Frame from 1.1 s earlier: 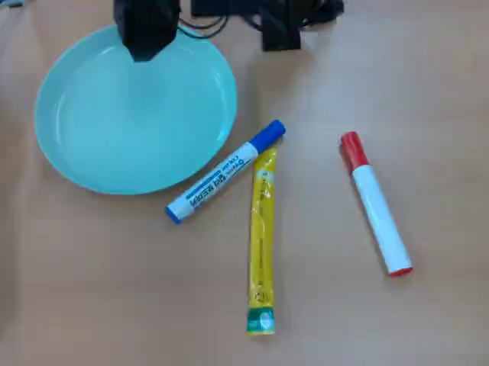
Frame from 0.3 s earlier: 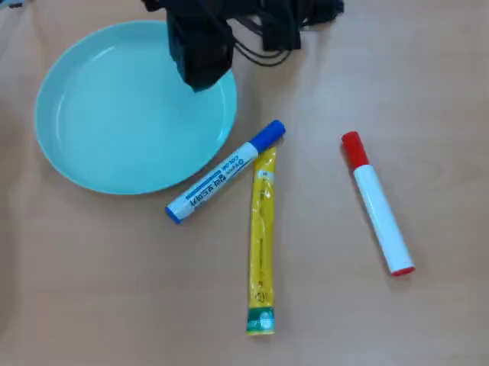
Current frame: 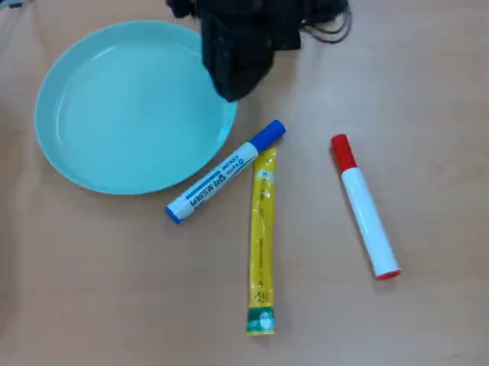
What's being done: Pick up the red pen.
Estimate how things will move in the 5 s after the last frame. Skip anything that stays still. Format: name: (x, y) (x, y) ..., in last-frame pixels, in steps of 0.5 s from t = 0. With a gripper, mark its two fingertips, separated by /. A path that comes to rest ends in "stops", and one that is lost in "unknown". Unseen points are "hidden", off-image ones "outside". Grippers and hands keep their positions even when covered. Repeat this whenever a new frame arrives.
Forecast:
white marker with red cap: (363, 206) (368, 205) (372, 205) (371, 205) (378, 203) (390, 200) (397, 198) (396, 199) (399, 195) (400, 190) (402, 173)
gripper: (230, 99)/(230, 99) (329, 100)/(329, 100) (364, 113)/(364, 113) (377, 154)/(373, 154) (407, 157)/(375, 168) (407, 175)/(376, 186) (404, 182)/(374, 193) (406, 181)/(376, 192) (389, 188)/(385, 189) (389, 187)/(385, 188) (392, 170)/(388, 171)

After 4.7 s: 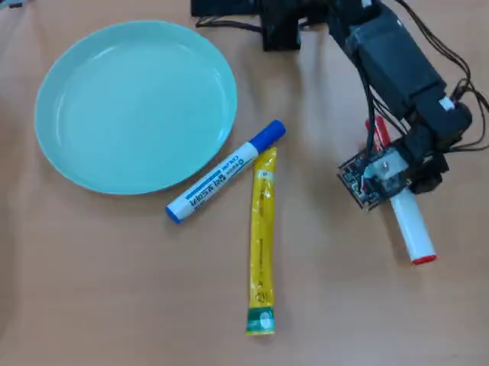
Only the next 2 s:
white marker with red cap: (399, 190) (404, 162) (407, 139) stops
gripper: (388, 183)/(384, 184) (399, 163)/(394, 163) (406, 147)/(401, 147) stops

